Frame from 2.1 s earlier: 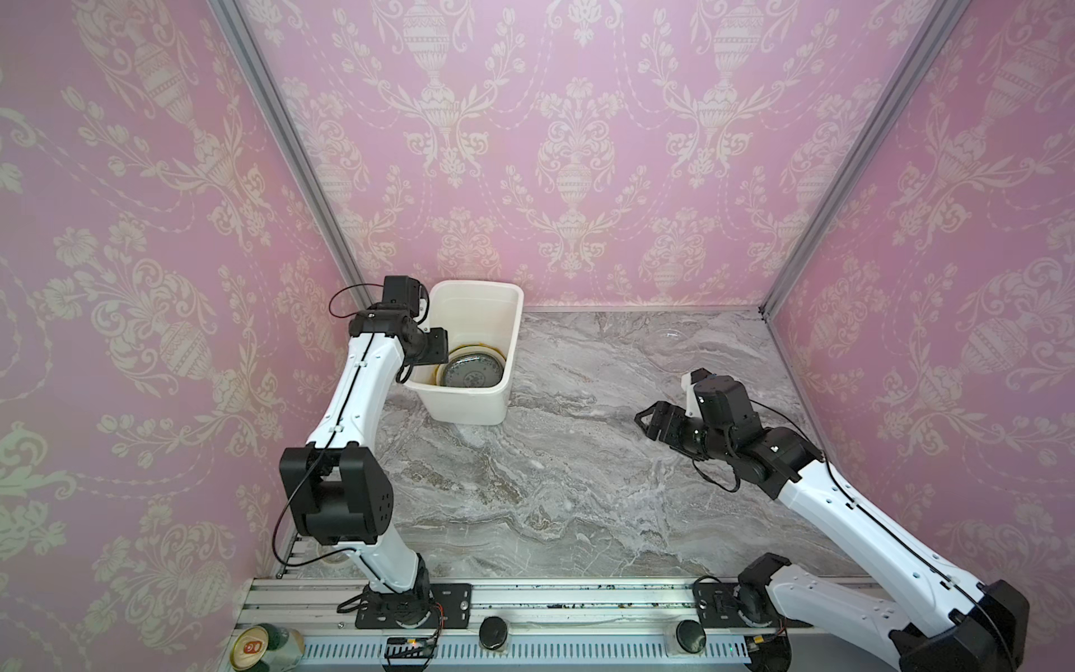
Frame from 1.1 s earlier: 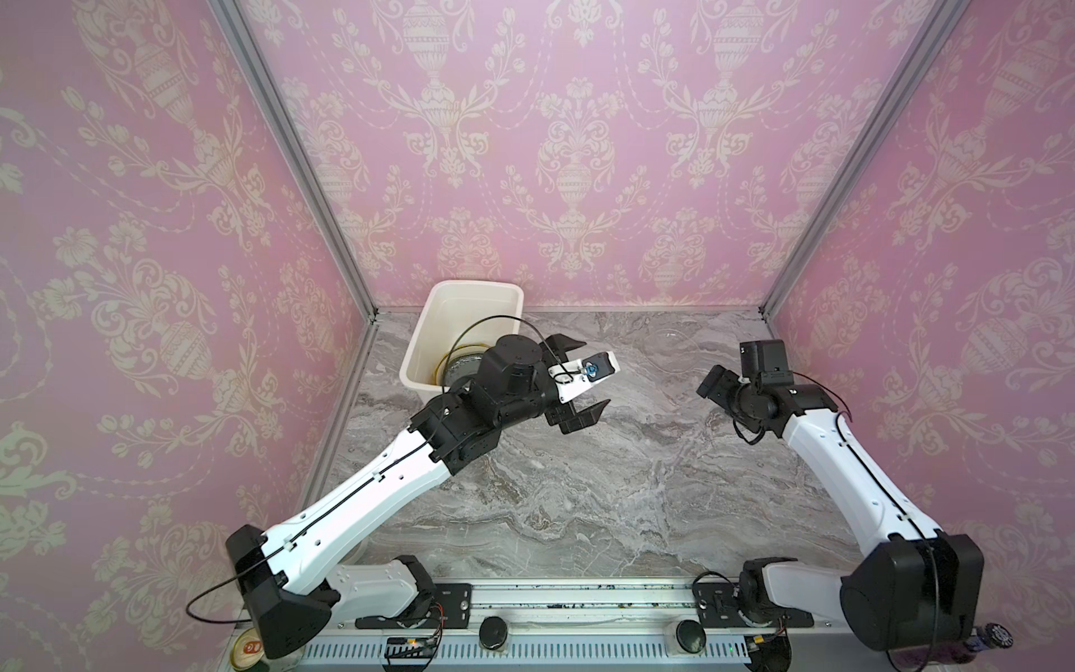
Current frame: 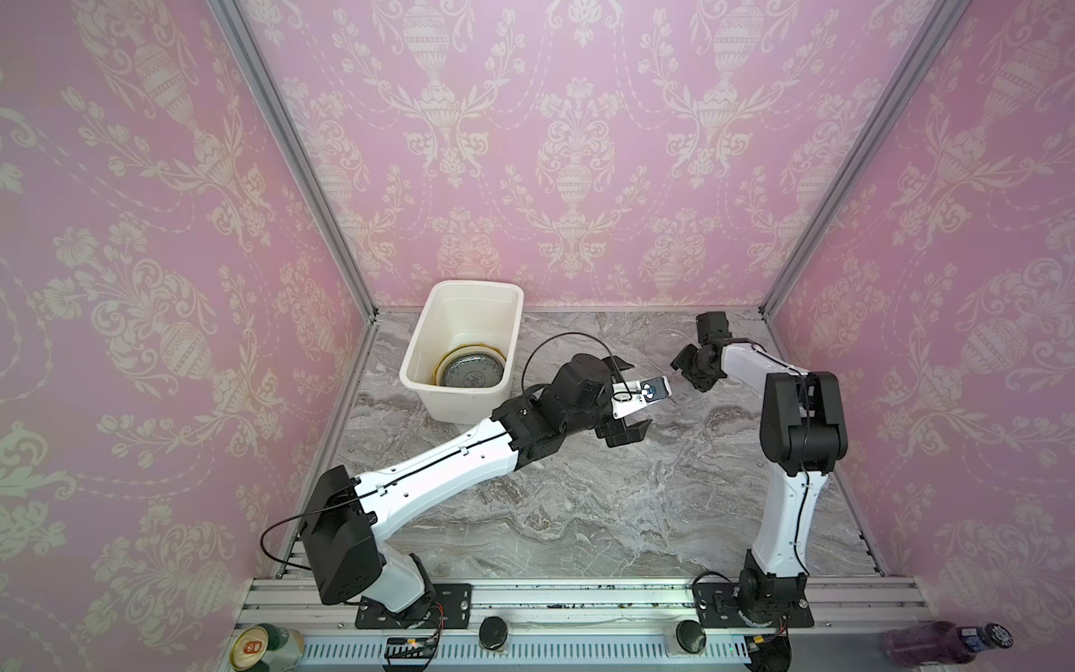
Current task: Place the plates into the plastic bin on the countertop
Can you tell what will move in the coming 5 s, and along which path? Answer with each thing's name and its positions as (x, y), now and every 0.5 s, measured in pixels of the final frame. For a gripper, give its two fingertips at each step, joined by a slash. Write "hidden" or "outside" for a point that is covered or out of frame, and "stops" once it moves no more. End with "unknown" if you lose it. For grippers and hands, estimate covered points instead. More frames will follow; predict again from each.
clear glass plate: (657, 381) (657, 381) (657, 378) (650, 361) (632, 363) (606, 392) (588, 398) (584, 396) (566, 386) (529, 367) (468, 347)
robot's left gripper: (632, 369)/(649, 419) (629, 368)/(648, 418) (624, 364)/(648, 411) (600, 341)/(639, 382) (528, 363)/(575, 379) (540, 409)/(578, 413) (542, 410)/(564, 409) (548, 401)/(552, 400) (543, 396)/(544, 396) (492, 358)/(493, 358) (435, 339)/(436, 340)
robot's right gripper: (677, 366)/(694, 380) (681, 365)/(690, 372) (684, 363)/(685, 364) (694, 358)/(695, 359) (669, 370)/(669, 371) (639, 403)/(639, 403) (623, 405)/(624, 405) (620, 406)/(620, 406) (613, 404)/(623, 407) (629, 407)/(650, 410) (626, 438)/(648, 441)

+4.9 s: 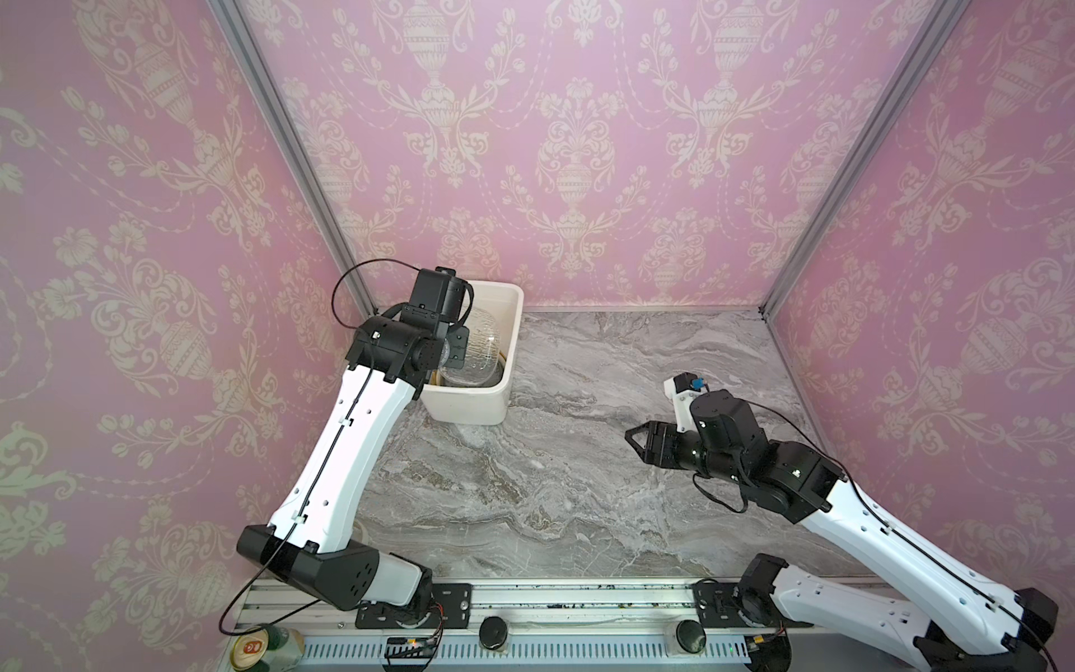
clear glass plate: (470, 349) (460, 339) (469, 348) (473, 359) (474, 365) stops
robot's left gripper: (437, 339)/(438, 340) (430, 336)/(431, 337) (441, 339)/(442, 340) (448, 351)/(449, 351) (448, 360)/(449, 360) (445, 364)/(446, 364) (439, 366)/(445, 368) (436, 368)/(448, 371) (420, 340)/(456, 341) (389, 328)/(442, 321) (365, 362)/(410, 347)
robot's right gripper: (626, 435)/(648, 437) (622, 444)/(643, 446) (616, 448)/(636, 451) (598, 453)/(618, 457) (589, 454)/(608, 457) (592, 450)/(611, 454) (593, 449)/(612, 453) (594, 450)/(613, 454) (598, 433)/(625, 438) (653, 385)/(688, 398) (642, 405)/(672, 414)

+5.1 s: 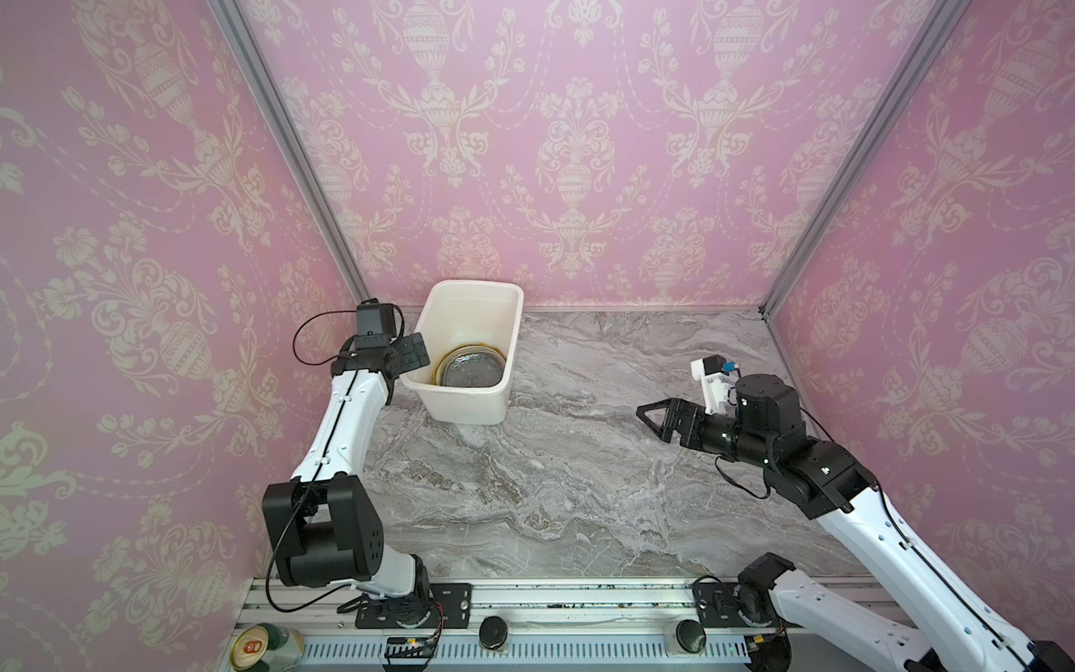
clear glass plate: (472, 371) (472, 371) (477, 367) (512, 376) (540, 395) (564, 417) (578, 430) stops
white plastic bin: (464, 351) (464, 351) (468, 347) (506, 357) (536, 375) (561, 394) (576, 405) stops
robot's left gripper: (373, 363)/(415, 350) (400, 357)/(418, 352) (417, 356)/(423, 355) (457, 367)/(462, 366) (503, 399)/(507, 398) (524, 419)/(532, 418) (495, 378)/(539, 382) (395, 400)/(438, 389) (404, 408)/(445, 401) stops
robot's right gripper: (638, 411)/(667, 419) (627, 423)/(654, 430) (624, 420)/(649, 429) (634, 420)/(661, 431) (652, 420)/(681, 434) (659, 425)/(692, 440) (672, 392)/(712, 405) (707, 390)/(752, 398) (696, 407)/(738, 411) (686, 397)/(726, 398) (684, 397)/(723, 397)

